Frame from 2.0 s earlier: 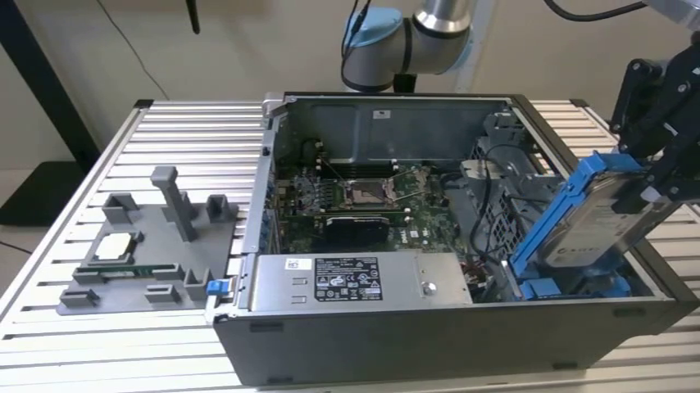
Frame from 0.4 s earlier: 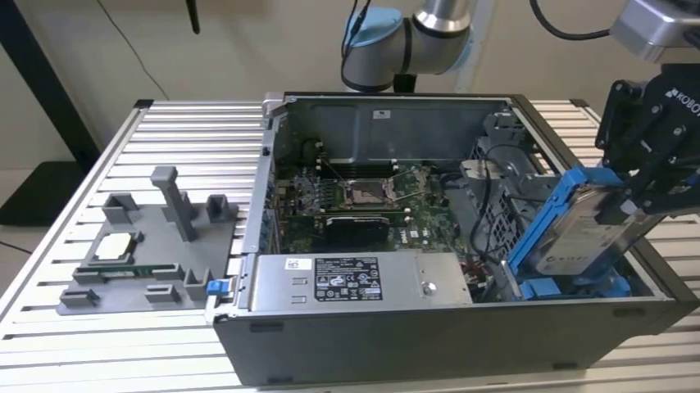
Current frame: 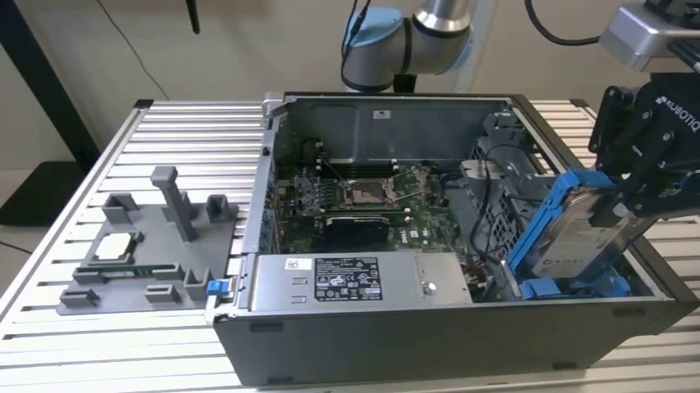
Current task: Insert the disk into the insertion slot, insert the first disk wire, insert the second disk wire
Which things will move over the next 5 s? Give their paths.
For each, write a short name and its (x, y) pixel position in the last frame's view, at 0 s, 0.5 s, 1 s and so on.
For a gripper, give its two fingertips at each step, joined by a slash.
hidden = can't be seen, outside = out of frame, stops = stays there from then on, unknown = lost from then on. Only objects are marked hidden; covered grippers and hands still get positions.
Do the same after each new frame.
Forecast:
hard disk in blue caddy: (568, 234) (561, 244) (546, 270) (544, 275) stops
gripper: (601, 213)/(601, 213) (600, 212)/(600, 212) (588, 169)/(636, 243) (588, 167)/(636, 240) (580, 165)/(625, 236) (569, 161)/(611, 229) (566, 160)/(607, 227) (561, 165)/(602, 231) (558, 168)/(599, 234) (554, 172)/(598, 238) (557, 182)/(593, 235)

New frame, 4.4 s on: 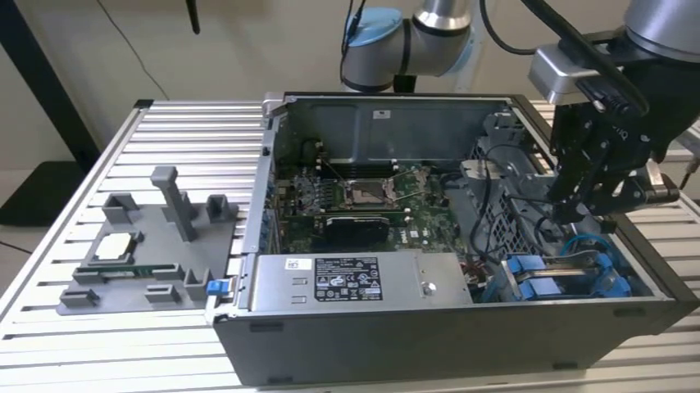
black disk wire: (540, 202) (540, 202) (540, 202) (540, 202) (542, 205) (543, 208) (544, 211) (546, 213) (547, 216) stops
gripper: (555, 171)/(598, 237) (553, 174)/(598, 240) (571, 213)/(571, 213) (572, 213)/(572, 213) (574, 220)/(574, 220) (580, 235)/(580, 235) (581, 244)/(581, 244) (583, 250)/(583, 250) (588, 254)/(588, 254) stops

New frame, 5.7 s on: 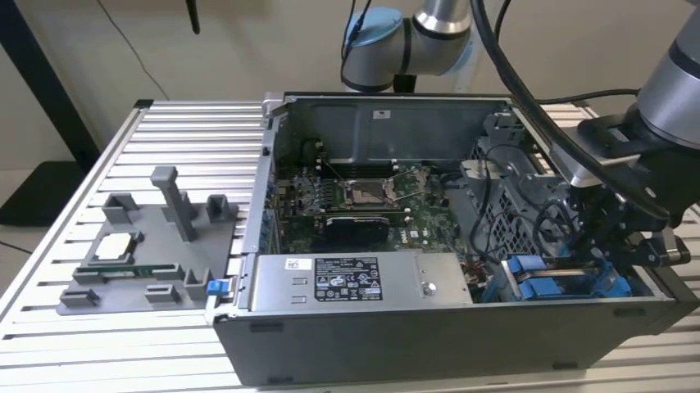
gripper: (587, 255)/(587, 255) (586, 254)/(586, 254) (585, 255)/(585, 255) (580, 251)/(588, 263) (574, 210)/(620, 279) (580, 200)/(628, 269) (584, 191)/(633, 260) (594, 189)/(644, 256) stops

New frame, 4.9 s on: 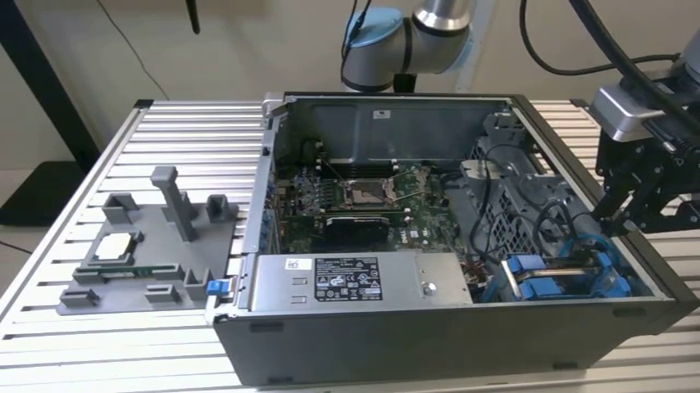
gripper: (598, 187)/(647, 253) (595, 186)/(643, 252) (595, 186)/(642, 252) (596, 179)/(642, 245) (594, 169)/(640, 236) (588, 161)/(632, 229) (603, 206)/(603, 206) (608, 214)/(608, 214) (601, 215)/(601, 215) (585, 215)/(585, 215) (567, 218)/(567, 218)

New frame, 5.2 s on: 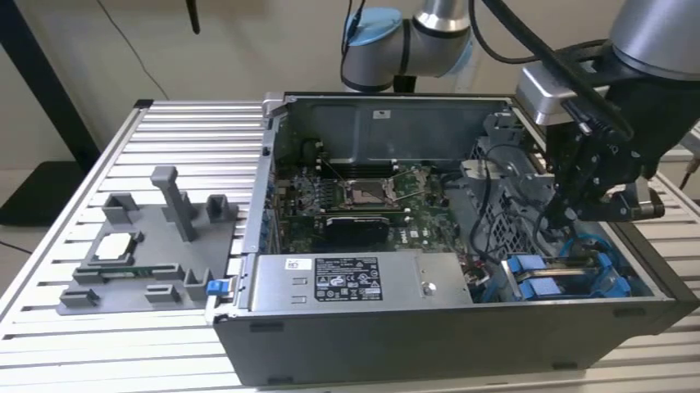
gripper: (563, 221)/(563, 221) (562, 230)/(562, 230) (564, 238)/(564, 238) (568, 243)/(568, 243) (571, 248)/(571, 248) stops

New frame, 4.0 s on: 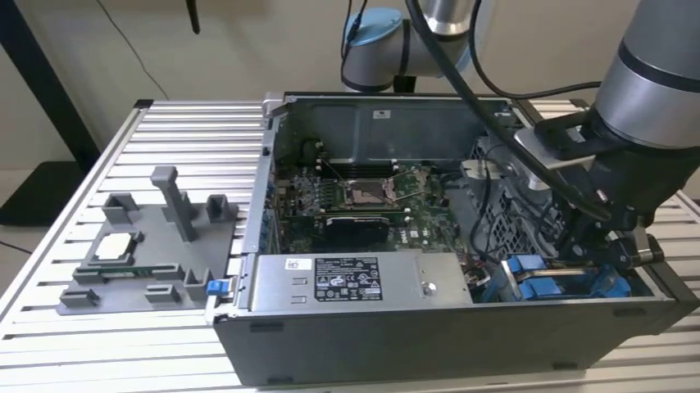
gripper: (574, 253)/(574, 253) (573, 251)/(573, 251) (572, 250)/(572, 250) (572, 250)/(572, 250) (571, 251)/(571, 251) (572, 252)/(572, 252) (571, 253)/(571, 253) (569, 257)/(569, 257) (555, 215)/(597, 285) (562, 204)/(606, 274) (568, 193)/(616, 264)

